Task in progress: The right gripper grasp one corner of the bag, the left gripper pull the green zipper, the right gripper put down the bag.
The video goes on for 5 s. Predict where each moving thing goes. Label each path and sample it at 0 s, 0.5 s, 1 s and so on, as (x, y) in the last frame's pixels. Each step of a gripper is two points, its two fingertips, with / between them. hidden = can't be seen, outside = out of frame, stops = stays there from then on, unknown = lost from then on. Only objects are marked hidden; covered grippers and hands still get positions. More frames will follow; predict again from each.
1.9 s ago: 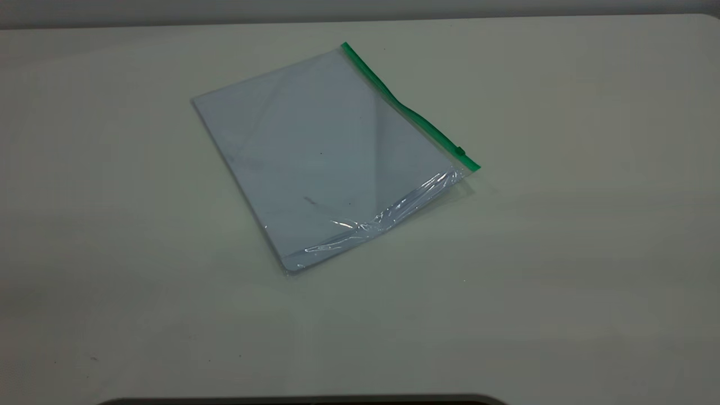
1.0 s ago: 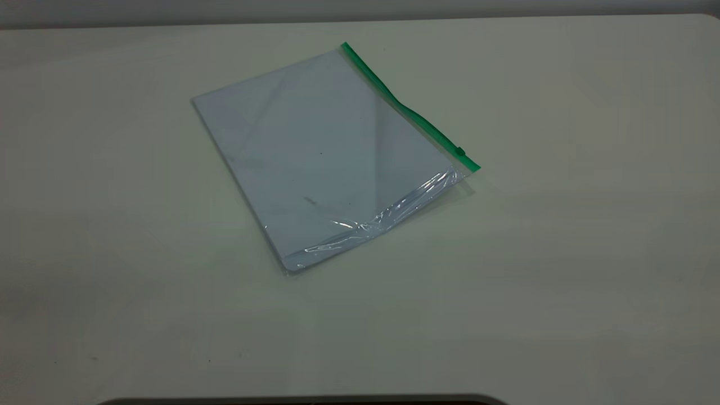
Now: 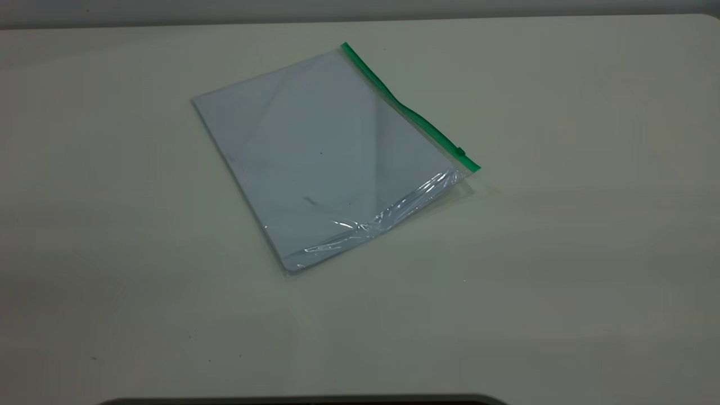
clear plastic bag with green zipper: (327, 153) (327, 153) (327, 153) (327, 153) (327, 153) (327, 153) (328, 153) (340, 148) (349, 142) (330, 153) (297, 172)
robot's left gripper: outside outside outside outside outside outside outside outside outside outside outside/(336, 8)
robot's right gripper: outside outside (624, 89)/(670, 102) (502, 137)/(535, 154) (467, 161)/(494, 178) (434, 167)/(458, 181) (435, 172)/(442, 177) (449, 153)/(450, 153) (451, 99)/(452, 98) (441, 94)/(441, 93) (406, 116)/(407, 116)

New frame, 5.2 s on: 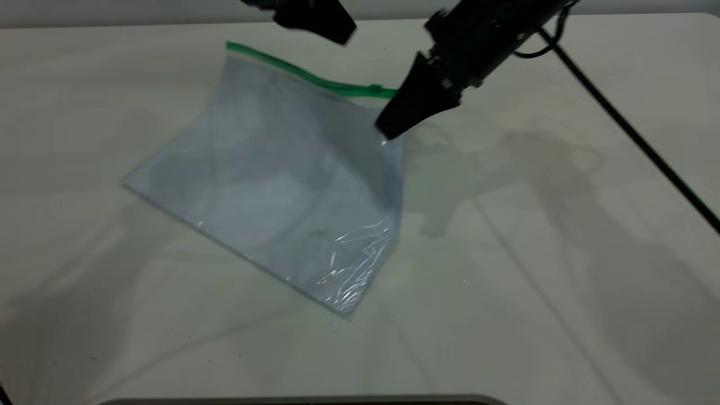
clear plastic bag with green zipper: (287, 178) (271, 189) (272, 191) (278, 194) (280, 192) (291, 186) (311, 183) (331, 179) (353, 173) (377, 162) (386, 157)
robot's left gripper: (329, 18)/(351, 34) (370, 65)/(385, 83) (370, 83)/(385, 101) (382, 95)/(394, 110) (388, 100)/(393, 106) (389, 90)/(392, 94) (389, 81)/(392, 84) (383, 74)/(386, 77) (360, 68)/(362, 72) (311, 58)/(314, 62) (267, 50)/(270, 54)
robot's right gripper: (384, 127)/(384, 127) (374, 133)/(374, 132) (375, 135)/(376, 134) (382, 141)/(382, 140) (384, 138)/(384, 137) (400, 122)/(400, 121) (421, 107)/(421, 106) (445, 93)/(446, 92) (469, 84)/(470, 84) (505, 74)/(505, 73) (515, 73)/(515, 73)

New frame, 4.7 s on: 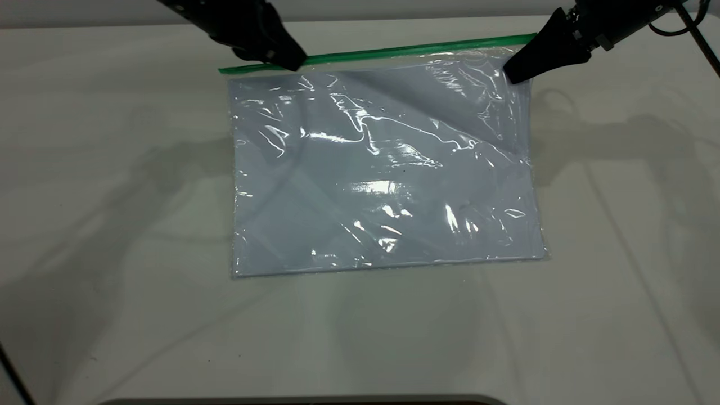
clear plastic bag with green zipper: (385, 158) (387, 157) (390, 157) (397, 165) (404, 173) (411, 180) stops
robot's left gripper: (294, 55)/(297, 58) (263, 50)/(266, 53) (256, 48)/(260, 52) (250, 43)/(257, 51) outside outside outside outside outside outside outside
robot's right gripper: (513, 73)/(513, 73) (516, 74)/(517, 73) (517, 74)/(517, 73) (520, 74)/(522, 72) outside outside outside outside outside outside outside

